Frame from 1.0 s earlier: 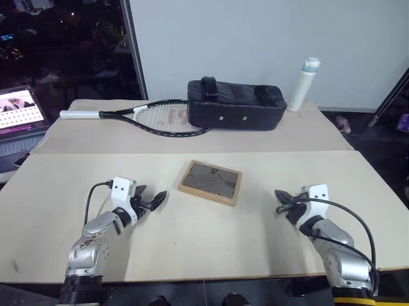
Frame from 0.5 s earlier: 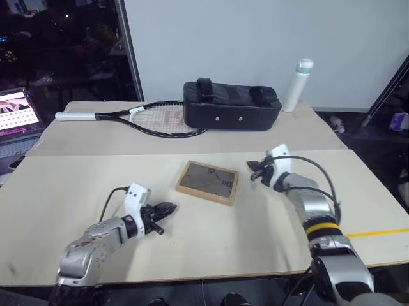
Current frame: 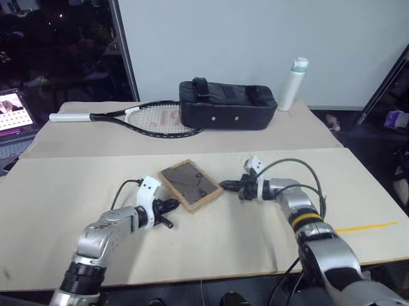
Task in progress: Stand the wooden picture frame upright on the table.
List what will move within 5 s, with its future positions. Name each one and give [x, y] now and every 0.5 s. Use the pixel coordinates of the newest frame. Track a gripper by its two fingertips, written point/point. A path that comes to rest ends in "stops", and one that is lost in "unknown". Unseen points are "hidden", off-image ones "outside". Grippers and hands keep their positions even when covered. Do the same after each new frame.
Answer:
wooden picture frame: [190, 185] [185, 196] [188, 195] [199, 193] [204, 189] [211, 188] [217, 183] [221, 184] [218, 181] [222, 175] [231, 177]
left gripper: [177, 201]/[180, 203] [156, 208]/[158, 210] [164, 208]/[167, 209] [190, 207]/[196, 205] [187, 207]/[192, 205] [192, 205]/[197, 204] [196, 202]/[201, 200] [196, 202]/[202, 200] [195, 199]/[201, 197] [198, 196]/[205, 190] [204, 202]/[213, 191]
right gripper: [220, 183]/[219, 185] [208, 214]/[208, 216] [226, 202]/[226, 204] [217, 208]/[217, 210] [224, 205]/[224, 207] [227, 162]/[225, 166] [224, 166]/[219, 180] [224, 176]/[214, 196] [252, 172]/[243, 188] [258, 165]/[253, 186] [248, 150]/[251, 178]

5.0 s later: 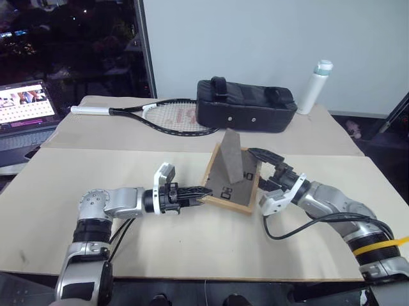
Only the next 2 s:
wooden picture frame: [231, 177] [234, 170] [237, 164] [238, 159] [233, 164]
left gripper: [204, 202]/[213, 191] [192, 193]/[202, 188] [179, 183]/[191, 185] [168, 176]/[183, 183] [172, 178]/[186, 186]
right gripper: [248, 150]/[251, 178] [245, 159]/[245, 178] [242, 168]/[239, 178] [239, 176]/[233, 178] [235, 181]/[228, 184]

